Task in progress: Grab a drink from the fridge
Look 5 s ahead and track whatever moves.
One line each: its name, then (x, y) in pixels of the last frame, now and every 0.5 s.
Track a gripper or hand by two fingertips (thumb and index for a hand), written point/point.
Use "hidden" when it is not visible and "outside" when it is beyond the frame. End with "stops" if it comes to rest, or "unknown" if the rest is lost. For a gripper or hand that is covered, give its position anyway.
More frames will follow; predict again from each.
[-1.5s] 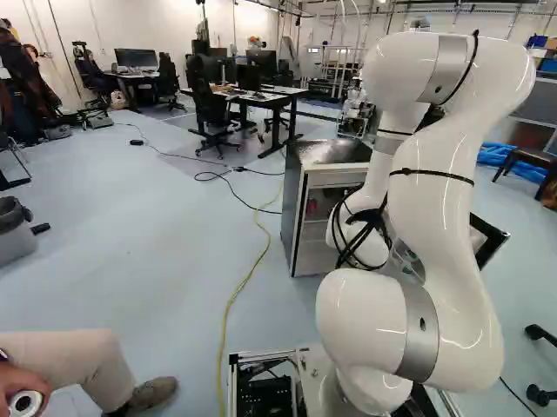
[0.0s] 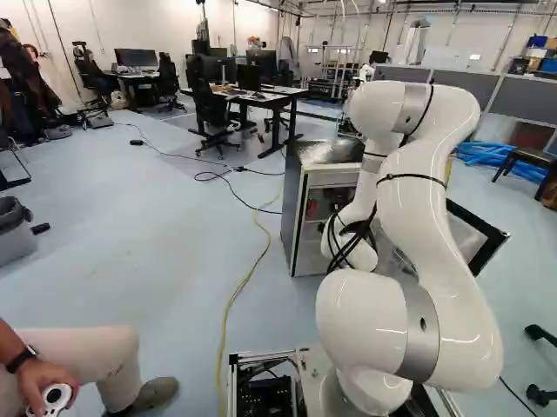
hand on the right: (39, 413)/(71, 404) (40, 414)/(76, 408) (40, 415)/(82, 413) (41, 415)/(84, 414) (42, 415)/(87, 414) (43, 415)/(88, 414) (47, 415)/(89, 414) (50, 415)/(89, 414) (52, 415)/(89, 414) (60, 408)/(88, 414) (60, 408)/(88, 414)
robot's right gripper: (323, 224)/(353, 228) (322, 226)/(351, 229) (321, 224)/(350, 227) (319, 222)/(347, 225) (318, 220)/(346, 222) (320, 218)/(346, 219) (319, 216)/(344, 216) (314, 217)/(338, 215) (313, 217)/(337, 214) stops

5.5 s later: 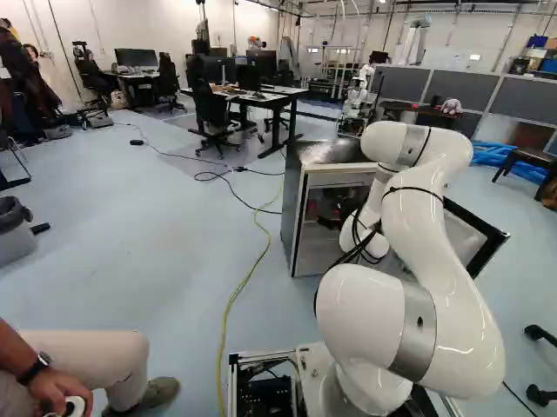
hand on the right: (60, 411)/(88, 414) (58, 414)/(88, 414) (56, 415)/(88, 414) (56, 415)/(88, 414) (55, 415)/(88, 414) (53, 415)/(88, 414) (52, 415)/(88, 414) (51, 415)/(88, 414) (50, 415)/(89, 414) (42, 415)/(89, 414) (38, 415)/(88, 414)
robot's right gripper: (316, 215)/(332, 213) (316, 216)/(332, 213) (314, 217)/(330, 214) (310, 214)/(325, 211) (307, 211)/(322, 207) (305, 208)/(320, 203) (304, 206)/(318, 201) (304, 208)/(318, 203) (306, 208)/(315, 205) (307, 207)/(313, 205) (309, 212)/(315, 210)

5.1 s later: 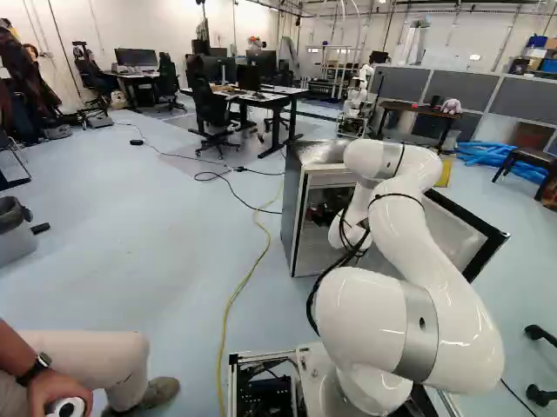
hand on the right: (37, 415)/(88, 414) (42, 415)/(88, 414) (46, 415)/(88, 414) (48, 415)/(88, 414) (49, 415)/(89, 414) (40, 415)/(86, 412) (40, 415)/(85, 411) (45, 415)/(85, 411) (51, 415)/(85, 410) stops
robot's right gripper: (309, 213)/(316, 211) (315, 217)/(319, 216) (320, 219)/(321, 219) (319, 219)/(322, 218) (312, 221)/(333, 218) (313, 221)/(337, 218) (322, 221)/(348, 221) (327, 221)/(352, 222) (327, 221)/(352, 222) (326, 220)/(351, 221) (324, 217)/(349, 217)

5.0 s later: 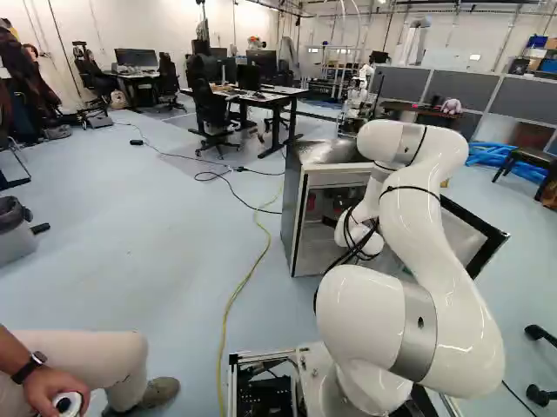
robot's right gripper: (324, 217)/(349, 217) (322, 214)/(347, 213) (321, 211)/(345, 210) (322, 208)/(346, 207) (324, 205)/(348, 205) (325, 205)/(348, 205) (326, 205)/(348, 205) (327, 204)/(346, 204) stops

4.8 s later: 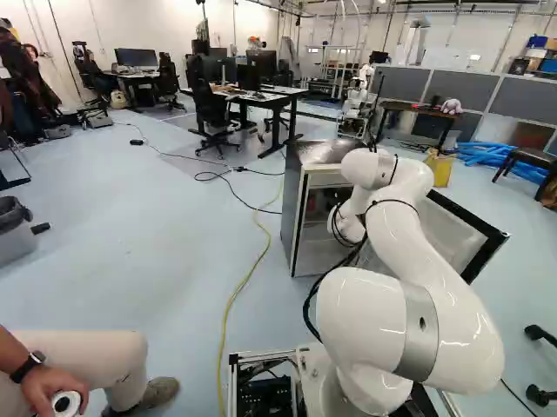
hand on the right: (48, 415)/(84, 409) (48, 415)/(84, 409) (46, 415)/(84, 409) (43, 415)/(83, 410) (38, 415)/(83, 410) (35, 415)/(82, 410) (32, 415)/(82, 410) (30, 415)/(81, 410) (30, 415)/(79, 413) (29, 415)/(75, 410) (39, 393)/(78, 387)
robot's right gripper: (329, 202)/(346, 203) (328, 200)/(345, 201) (327, 199)/(344, 200) (331, 199)/(339, 199) (332, 196)/(340, 196) (332, 197)/(340, 197) (334, 201)/(342, 202) (336, 205)/(344, 206) (339, 206)/(348, 207) (342, 206)/(352, 207) (345, 207)/(356, 208)

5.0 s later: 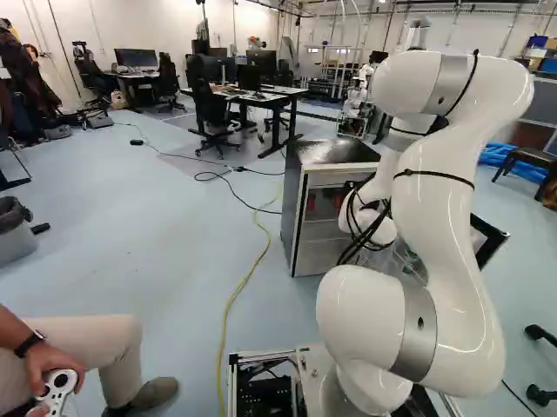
robot's right gripper: (345, 207)/(356, 208) (345, 207)/(357, 208) (343, 206)/(355, 207) (345, 199)/(357, 200) (346, 195)/(358, 196) (346, 193)/(358, 193) (346, 188)/(359, 189) (347, 178)/(360, 178) (347, 169)/(360, 169) (347, 160)/(359, 160) (345, 152)/(358, 152)

